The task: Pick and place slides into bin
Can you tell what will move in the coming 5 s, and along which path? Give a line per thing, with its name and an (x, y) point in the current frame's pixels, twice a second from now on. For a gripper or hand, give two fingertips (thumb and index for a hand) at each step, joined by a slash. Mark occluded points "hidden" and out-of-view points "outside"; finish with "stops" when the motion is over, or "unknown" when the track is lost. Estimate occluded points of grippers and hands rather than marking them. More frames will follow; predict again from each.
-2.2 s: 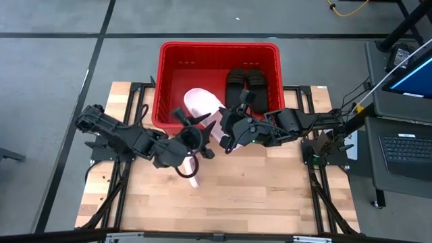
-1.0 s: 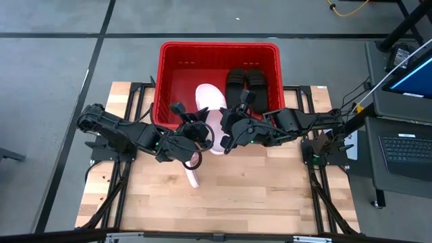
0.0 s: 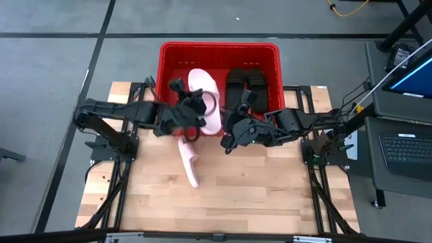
pink slide sandal: (205, 101) (216, 85) (226, 77) (226, 76) (221, 79) (216, 78) (216, 79) (216, 82) (215, 84) stops
human hand: outside outside outside outside outside (177, 234)/(175, 226) (179, 225)/(178, 218) (181, 222)/(180, 215) (182, 220)/(182, 213) stops
robot's left gripper: (202, 90)/(202, 90) (215, 69)/(215, 70) (224, 65)/(224, 65) (223, 63)/(223, 63) (220, 69)/(220, 69) (212, 68)/(212, 68) (212, 70)/(212, 70) (213, 73)/(213, 73) stops
robot's right gripper: (221, 112)/(222, 108) (238, 93)/(238, 93) (258, 90)/(258, 90) (252, 102)/(252, 102) (257, 106)/(257, 106) (257, 101)/(257, 101) (261, 90)/(261, 90) (261, 89)/(261, 89) (261, 88)/(261, 88) (261, 88)/(261, 88) (257, 88)/(257, 88)

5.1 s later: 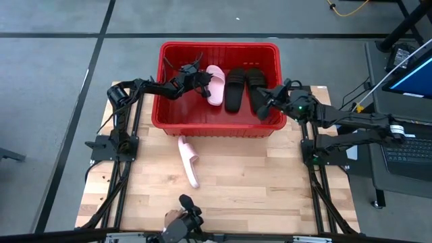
robot's left gripper: (213, 74)/(213, 74) (214, 77)/(214, 77) (213, 76)/(214, 78) (211, 77)/(213, 82) (210, 75)/(212, 80) (212, 80)/(213, 84) (208, 82)/(209, 87) (205, 78)/(205, 82) (205, 77)/(206, 81) (208, 79)/(208, 79) (210, 79)/(210, 79)
robot's right gripper: (256, 88)/(257, 88) (256, 88)/(256, 88) (256, 88)/(256, 88) (254, 90)/(255, 90) (253, 92)/(253, 92) (251, 94)/(251, 94) (251, 96)/(251, 95) (251, 95)/(251, 95) (252, 92)/(252, 92) (253, 91)/(253, 91) (255, 87)/(255, 87)

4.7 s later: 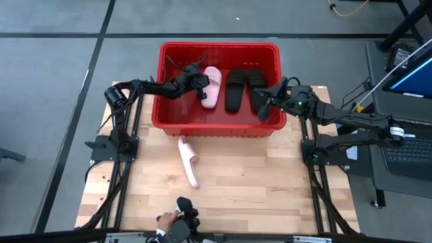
robot's left gripper: (209, 77)/(209, 77) (210, 78)/(211, 78) (212, 78)/(212, 79) (211, 76)/(213, 81) (210, 80)/(212, 84) (212, 81)/(214, 85) (212, 79)/(214, 83) (210, 79)/(212, 84) (206, 95)/(206, 97) (198, 123)/(198, 123) (194, 143)/(194, 144)
robot's right gripper: (253, 90)/(254, 89) (255, 87)/(255, 87) (255, 87)/(255, 87) (255, 87)/(255, 87) (255, 87)/(255, 87) (254, 88)/(254, 88) (254, 90)/(254, 89) (253, 91)/(253, 91) (251, 95)/(251, 95) (247, 102)/(247, 102) (245, 111)/(245, 111)

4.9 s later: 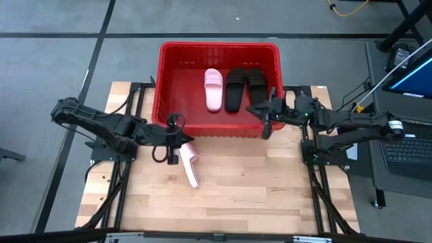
robot's left gripper: (194, 140)/(194, 140) (197, 156)/(197, 156) (207, 154)/(207, 154) (214, 144)/(214, 144) (210, 142)/(211, 146) (210, 145)/(211, 153) (202, 150)/(204, 158) (194, 155)/(196, 163) (195, 152)/(197, 159) stops
robot's right gripper: (245, 108)/(245, 108) (245, 123)/(245, 123) (245, 121)/(245, 121) (246, 128)/(246, 127) stops

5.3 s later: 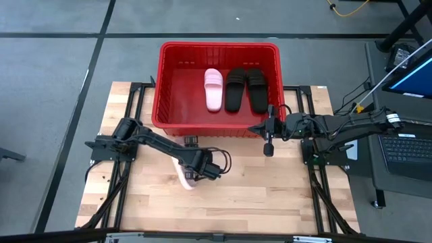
pink slide sandal: (183, 165) (175, 167) (176, 166) (176, 166) (176, 166) (176, 166) (176, 166) (177, 166) (180, 168) (186, 172) (190, 173)
robot's left gripper: (191, 150)/(191, 157) (182, 151)/(183, 158) (179, 158)/(181, 165) (176, 163)/(178, 169) (172, 157)/(175, 161) (176, 159)/(178, 164) (172, 159)/(174, 164) (174, 157)/(175, 162) (174, 156)/(175, 160) (180, 164)/(180, 164) (190, 164)/(190, 164)

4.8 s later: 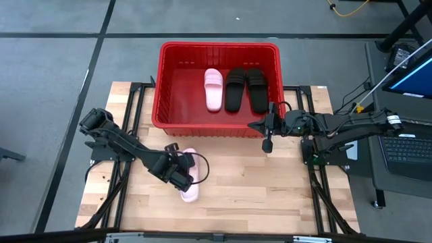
pink slide sandal: (189, 175) (193, 171) (196, 167) (194, 157) (187, 141) (190, 117) (196, 88) (193, 81) (190, 73) (190, 75) (191, 80)
robot's left gripper: (186, 164)/(186, 164) (198, 162)/(198, 162) (206, 159)/(206, 159) (194, 144)/(194, 144) (183, 133)/(183, 133) (190, 108)/(190, 108) (193, 72)/(193, 72) (193, 63)/(193, 63) (189, 60)/(189, 61) (191, 65)/(191, 65) (191, 70)/(191, 71)
robot's right gripper: (247, 126)/(247, 125) (247, 126)/(247, 125) (247, 126)/(247, 125) (247, 126)/(247, 125) (247, 124)/(247, 124) (246, 111)/(246, 111) (254, 83)/(254, 82) (249, 78)/(249, 78) (222, 75)/(222, 75) stops

